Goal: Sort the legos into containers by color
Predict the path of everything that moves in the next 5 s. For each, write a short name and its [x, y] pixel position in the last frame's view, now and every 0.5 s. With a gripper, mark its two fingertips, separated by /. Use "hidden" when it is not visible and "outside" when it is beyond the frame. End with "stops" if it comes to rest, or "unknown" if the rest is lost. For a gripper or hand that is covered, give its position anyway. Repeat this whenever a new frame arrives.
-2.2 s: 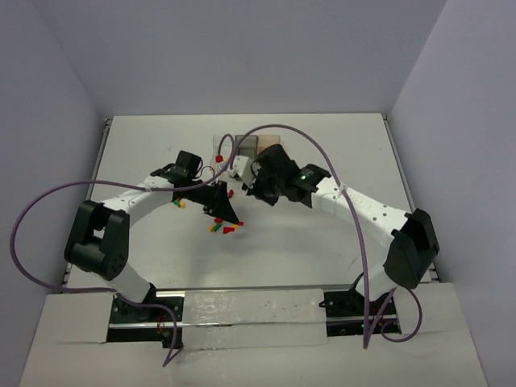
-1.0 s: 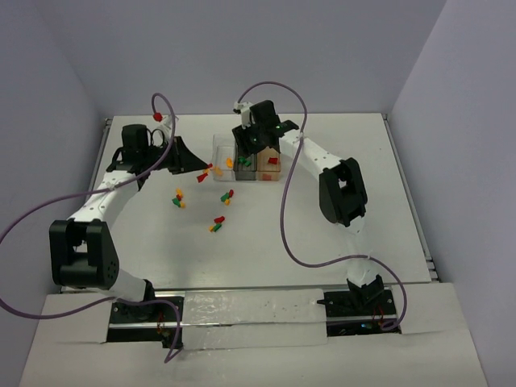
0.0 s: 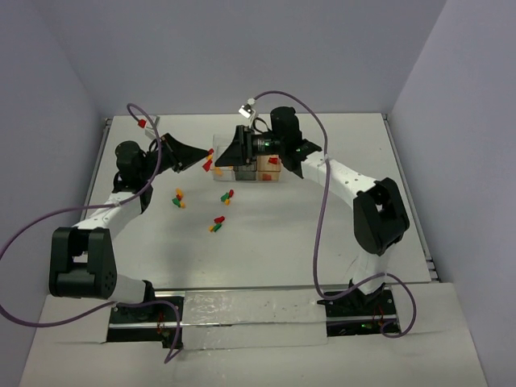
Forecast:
small red lego: [211, 151] [214, 150] [216, 151] [217, 152] [219, 155] [221, 157] [211, 143] [240, 141] [263, 149] [262, 163] [265, 160]
yellow lego: [210, 157] [212, 157] [214, 158] [214, 158] [216, 163] [218, 166] [235, 171] [277, 164] [287, 174] [289, 174] [286, 181]
long red lego: [207, 165] [210, 165] [211, 165] [211, 165] [214, 170] [217, 174] [235, 179] [276, 170] [285, 181] [288, 181] [287, 188]
robot's left gripper: [207, 152]/[207, 151] [210, 151]/[210, 150] [211, 152]/[212, 151] [213, 153]/[213, 152] [215, 153]/[215, 152] [215, 156]/[215, 155] [207, 144]/[208, 143] [236, 142]/[239, 142] [259, 149]/[261, 150] [259, 154]/[268, 155] [257, 158]/[263, 159]
robot's right gripper: [215, 164]/[220, 164] [210, 167]/[215, 168] [208, 168]/[212, 169] [209, 170]/[213, 170] [210, 168]/[211, 168] [216, 175]/[217, 175] [232, 179]/[233, 179] [272, 170]/[274, 170] [282, 180]/[284, 180] [285, 182]/[286, 180] [284, 189]/[284, 187]

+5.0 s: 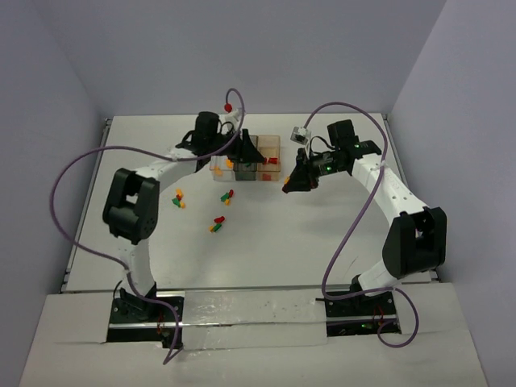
yellow lego: [286, 181] [270, 193] [264, 194] [261, 193] [260, 192] [260, 191] [260, 190] [257, 184] [256, 182] [249, 176] [229, 152]
long red lego: [287, 188] [270, 201] [264, 202] [261, 201] [260, 201] [260, 200] [260, 199] [257, 193] [256, 191] [257, 190] [260, 180]
robot's left gripper: [259, 158]/[264, 159] [248, 162]/[249, 170] [255, 186]/[254, 196] [257, 190]/[257, 200] [259, 187]/[259, 195] [259, 189]/[260, 195] [260, 190]/[260, 192] [256, 184]/[256, 186] [255, 181]/[256, 183] [253, 179]/[253, 180] [227, 148]/[228, 148]
robot's right gripper: [284, 189]/[284, 186] [269, 202]/[268, 199] [261, 205]/[261, 202] [258, 203]/[258, 200] [257, 203]/[256, 200] [256, 202]/[256, 199] [256, 202]/[256, 199] [255, 203]/[255, 195] [254, 200]/[255, 193] [255, 193]/[255, 191] [257, 187]/[258, 184]

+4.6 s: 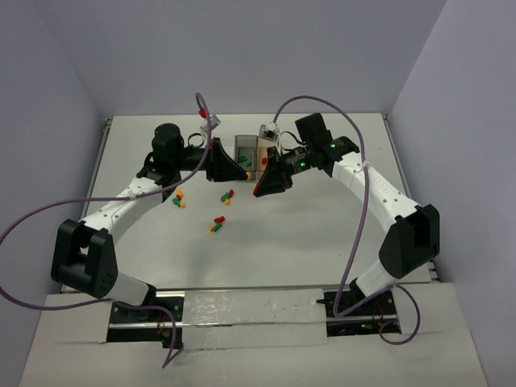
yellow lego: [248, 175] [226, 149] [223, 152] [223, 160] stops
long red lego: [257, 189] [260, 179] hidden hidden hidden [270, 169] stops
joined yellow and red legos: [179, 193] [179, 193] [179, 193] [179, 193] [179, 193] [179, 193] [179, 193] [179, 193] [179, 193] [180, 193] [181, 179]
green lego: [177, 202] [177, 202] [177, 202] [177, 202] [177, 202] [177, 202] [177, 202] [177, 202] [177, 202] [177, 202] [178, 187]
small yellow lego: [182, 205] [182, 205] [182, 205] [182, 205] [182, 205] [182, 205] [182, 205] [182, 205] [182, 205] [182, 205] [183, 191]
robot's left gripper: [247, 174]/[247, 175] [223, 143]/[225, 143] [215, 148]/[217, 148] [213, 148]/[224, 148] [205, 136]/[219, 138] [187, 174]/[198, 177] [163, 183]/[172, 182] [163, 187]/[175, 183] [175, 191]/[184, 188] [179, 190]/[181, 190] [179, 181]/[181, 180]
robot's right gripper: [255, 193]/[255, 191] [258, 182]/[259, 180] [263, 160]/[266, 159] [267, 149]/[269, 148] [265, 150]/[269, 149] [264, 152]/[272, 149] [269, 147]/[278, 144] [270, 151]/[279, 148] [271, 156]/[280, 152] [271, 157]/[280, 154] [264, 163]/[272, 159]

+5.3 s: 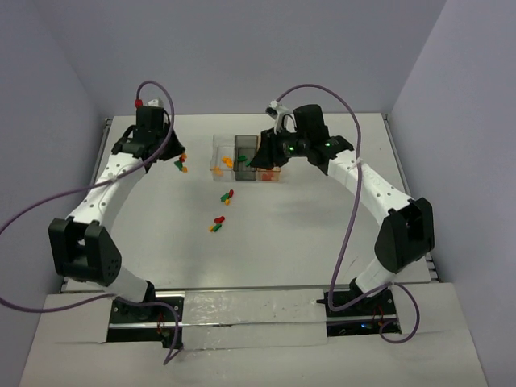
joined yellow and red legos: [182, 156] [208, 146] [216, 147] [219, 146] [221, 144] [223, 141] [223, 145] [227, 149] [236, 146] [251, 127] [250, 136]
green lego: [179, 165] [204, 154] [212, 157] [215, 157] [217, 154] [220, 152] [221, 155] [224, 160] [233, 159] [245, 138] [243, 146]
small yellow lego: [185, 169] [210, 159] [217, 162] [220, 163] [223, 160] [226, 158] [226, 161] [231, 166] [239, 164] [248, 143] [247, 152]
robot's left gripper: [181, 151]/[183, 150] [206, 137]/[208, 136] [215, 140]/[217, 139] [218, 140]/[220, 140] [221, 140]/[222, 139] [222, 137]/[224, 136] [222, 139]/[223, 138] [222, 142]/[223, 141] [214, 142]/[228, 135] [227, 153]/[232, 152] [229, 147]/[235, 146]
robot's right gripper: [250, 164]/[257, 160] [220, 163]/[228, 159] [215, 162]/[222, 159] [214, 156]/[220, 155] [216, 156]/[218, 155] [217, 153]/[219, 153] [217, 155]/[220, 155] [219, 159]/[221, 158] [230, 159]/[232, 159] [246, 134]/[249, 135] [241, 149]/[242, 151]

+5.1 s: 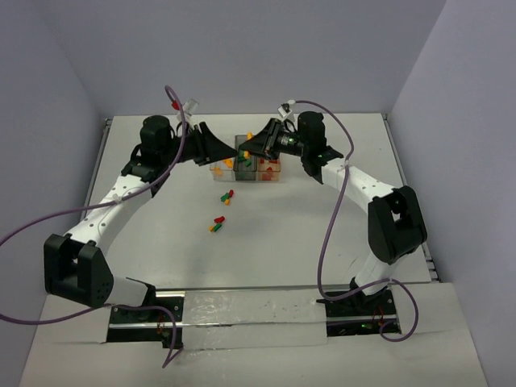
joined yellow and red legos: [249, 139] [248, 131] [245, 130] [245, 129] [244, 132] [242, 144] [230, 224] [217, 285] stops
green lego: [243, 149] [241, 142] [239, 140] [238, 140] [237, 141] [234, 150] [230, 160] [229, 174] [233, 187] [237, 193] [236, 194]
small yellow lego: [246, 155] [245, 147] [243, 147] [242, 147] [241, 149] [238, 158] [235, 168] [231, 182] [232, 195] [236, 201] [237, 201]
robot's left gripper: [232, 153]/[237, 151] [235, 149]/[239, 145] [237, 148]/[241, 145] [239, 147]/[241, 143] [240, 145]/[241, 144] [235, 156]/[236, 155] [233, 165]/[234, 164] [228, 178]/[230, 179] [231, 193]/[231, 194] [236, 198]/[236, 199] [236, 200]/[237, 201]
robot's right gripper: [240, 146]/[241, 148] [238, 137]/[239, 139] [235, 139]/[235, 141] [234, 139]/[235, 141] [234, 139]/[235, 140] [236, 141]/[239, 148] [243, 139]/[244, 140] [250, 154]/[254, 156] [244, 182]/[248, 179] [238, 190]/[240, 185] [237, 192]/[237, 191]

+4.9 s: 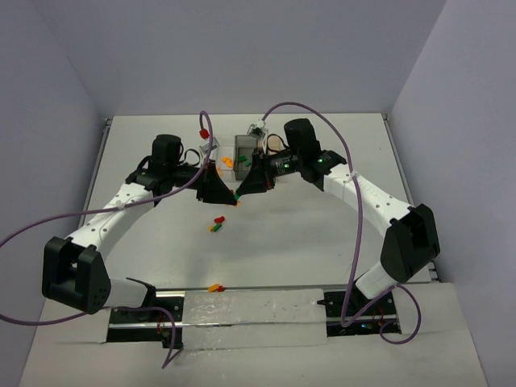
green lego: [237, 195] [234, 190] [234, 183] [239, 168] [247, 145] [247, 153] [251, 167] [252, 169] hidden hidden hidden
small yellow lego: [237, 202] [235, 196] [235, 190] [236, 185] hidden hidden hidden [217, 164] stops
robot's left gripper: [236, 199]/[237, 201] [236, 197]/[237, 202] [237, 196]/[237, 197] [236, 193]/[237, 194] [229, 190]/[231, 191] [215, 150]/[217, 150] [217, 146]/[219, 146] [215, 147]/[225, 147] [207, 143]/[218, 141] [151, 147]/[162, 143] [152, 152]/[162, 146]
robot's right gripper: [237, 192]/[237, 191] [234, 186]/[234, 185] [235, 180]/[235, 179] [245, 161]/[246, 162] [247, 135]/[249, 135] [241, 147]/[244, 147] [240, 156]/[253, 153] [243, 148]/[262, 143] [255, 202]/[263, 189] [229, 285]/[226, 264] [220, 286]/[220, 267]

